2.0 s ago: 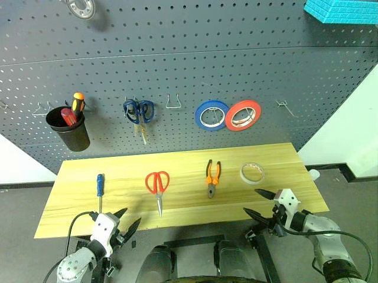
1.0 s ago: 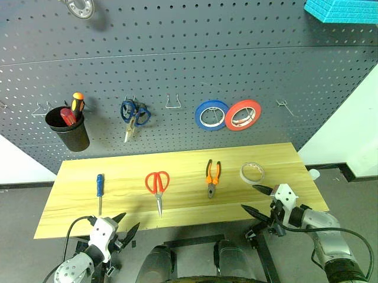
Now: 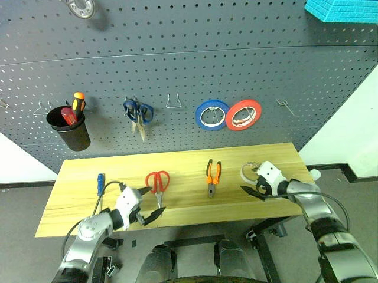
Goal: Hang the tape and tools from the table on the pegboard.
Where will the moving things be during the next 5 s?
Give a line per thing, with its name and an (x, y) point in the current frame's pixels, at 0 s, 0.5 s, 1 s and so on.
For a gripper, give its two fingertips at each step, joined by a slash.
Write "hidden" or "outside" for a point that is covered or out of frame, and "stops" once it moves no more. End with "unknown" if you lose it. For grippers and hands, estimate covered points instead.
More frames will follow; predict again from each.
white tape roll: (252, 173) (247, 171) (251, 171) (271, 156) (278, 118) (265, 110) (261, 109) (260, 108) (258, 108) stops
orange-handled pliers: (213, 178) (208, 177) (207, 177) (207, 177) (206, 176) (206, 176) (203, 176) (202, 176) (206, 176) (210, 176) (213, 176)
red-handled scissors: (158, 188) (154, 189) (153, 190) (153, 189) (152, 190) (152, 190) (150, 191) (148, 191) stops
blue screwdriver: (101, 189) (95, 194) (94, 195) (95, 195) (93, 197) (93, 197) (91, 199) (89, 199) (88, 200) stops
left gripper: (153, 187)/(166, 207) (173, 180)/(183, 202) (174, 185)/(183, 208) (174, 181)/(185, 203) (175, 171)/(187, 193) (175, 174)/(187, 196) (154, 173)/(165, 193) (135, 180)/(145, 198) (136, 180)/(147, 198) stops
right gripper: (240, 186)/(251, 170) (239, 188)/(246, 176) (247, 183)/(250, 176) (264, 167)/(267, 163) (271, 128)/(274, 125) (268, 115)/(272, 113) (213, 179)/(220, 159) (192, 173)/(194, 160) (195, 174)/(197, 162) (198, 175)/(200, 164) (202, 178)/(202, 165)

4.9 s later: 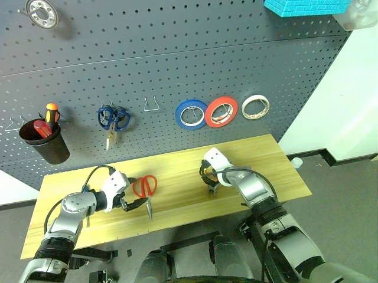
white tape roll: (255, 107) (258, 107) (260, 107) (260, 106) (260, 106) (260, 106) (260, 106) (260, 106) (261, 105) stops
orange-handled pliers: (213, 176) (214, 176) (215, 176) (214, 175) (214, 175) (214, 175) (214, 175) (214, 175) (218, 175) (221, 177) (221, 178)
right gripper: (201, 176)/(203, 163) (203, 184)/(202, 170) (205, 192)/(202, 177) (208, 194)/(204, 178) (202, 189)/(197, 174) (198, 184)/(193, 169) (197, 187)/(192, 171) (202, 187)/(193, 171) (213, 188)/(203, 175) (219, 193)/(212, 183) (214, 184)/(211, 171)

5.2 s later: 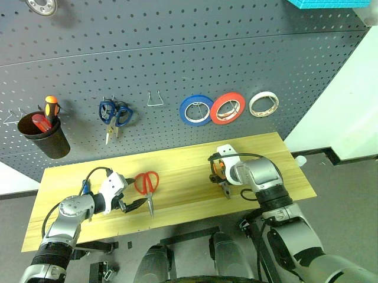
white tape roll: (264, 104) (261, 104) (261, 104) (261, 104) (262, 103) (262, 103) (263, 103) (266, 101) (268, 98) (271, 95) (274, 94)
orange-handled pliers: (221, 179) (220, 178) (220, 178) (219, 177) (186, 152) (153, 79) (142, 54) (137, 47) (139, 52) (141, 57) (150, 74)
blue screwdriver: (87, 196) (85, 196) (85, 196) (85, 196) (86, 196) (85, 196) (85, 196) (85, 194) (85, 192) (84, 190) (85, 188)
left gripper: (136, 180)/(148, 198) (141, 178)/(152, 198) (147, 186)/(155, 208) (148, 186)/(157, 208) (119, 152)/(138, 169) (96, 119)/(119, 133) (98, 128)/(122, 141) (97, 141)/(121, 154) (96, 144)/(121, 156) (95, 146)/(120, 159) (101, 156)/(125, 166)
right gripper: (210, 177)/(208, 159) (207, 176)/(201, 160) (209, 180)/(201, 166) (213, 179)/(203, 165) (182, 160)/(190, 153) (148, 97)/(163, 77) (135, 73)/(152, 56) (129, 68)/(149, 52) (131, 71)/(150, 54) (132, 74)/(152, 57) (144, 96)/(163, 72)

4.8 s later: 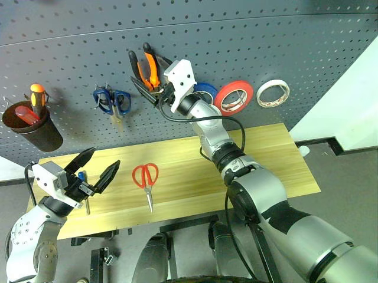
white tape roll: (273, 94) (275, 95) (278, 95) (280, 96) (280, 97) (280, 97) (281, 98) (280, 97) (279, 97) stops
orange-handled pliers: (148, 72) (154, 76) (159, 80) (162, 81) (163, 82) (164, 82) (165, 82) (164, 81) (163, 82) stops
red-handled scissors: (146, 182) (148, 181) (150, 179) (150, 179) (148, 179) (144, 177) (132, 166) (96, 114) (100, 110) (105, 113) (119, 116)
blue screwdriver: (84, 189) (87, 186) (89, 184) (91, 183) (92, 183) (92, 183) (93, 182) (91, 183) stops
left gripper: (95, 147)/(120, 160) (111, 168)/(131, 175) (127, 189)/(143, 189) (136, 190)/(150, 191) (140, 189)/(150, 190) (141, 186)/(148, 186) (128, 174)/(136, 175) (98, 127)/(109, 129) (99, 121)/(109, 125) (103, 124)/(113, 127) (100, 136)/(120, 142)
right gripper: (131, 77)/(155, 55) (163, 125)/(176, 97) (196, 173)/(198, 138) (208, 183)/(209, 151) (213, 186)/(213, 156) (214, 186)/(215, 157) (208, 180)/(209, 149) (202, 170)/(205, 138) (203, 168)/(206, 137) (204, 160)/(208, 128) (203, 156)/(208, 123)

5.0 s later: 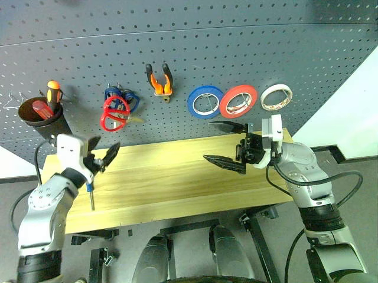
white tape roll: (276, 97) (276, 100) (275, 100) (273, 99) (278, 101) (280, 102) (280, 102) (279, 102) (279, 103) (278, 104) (275, 108)
orange-handled pliers: (161, 83) (164, 84) (163, 84) (160, 85) (166, 84) (168, 84) (167, 84) (167, 85) (169, 86) (168, 88) (168, 93)
red-handled scissors: (119, 116) (116, 111) (112, 114) (111, 114) (119, 112) (121, 112) (119, 111) (120, 108) (122, 110) (123, 114) (124, 118)
blue screwdriver: (90, 185) (90, 185) (90, 185) (84, 187) (58, 141) (19, 90) (18, 77) (45, 95) (55, 98) (57, 101) (61, 107)
left gripper: (100, 136)/(120, 142) (80, 183)/(97, 182) (85, 181)/(95, 181) (79, 185)/(87, 185) (55, 143)/(65, 144) outside (3, 56)/(15, 59) (10, 69)/(37, 73) (53, 121)/(79, 130) (100, 182)/(120, 192) (106, 206)/(126, 215)
right gripper: (203, 156)/(208, 123) (200, 162)/(205, 129) (203, 164)/(207, 132) (203, 162)/(208, 131) (205, 143)/(210, 108) (206, 140)/(211, 103) (207, 140)/(211, 104) (207, 141)/(212, 105) (214, 158)/(221, 127) (235, 187)/(245, 163) (245, 193)/(256, 173)

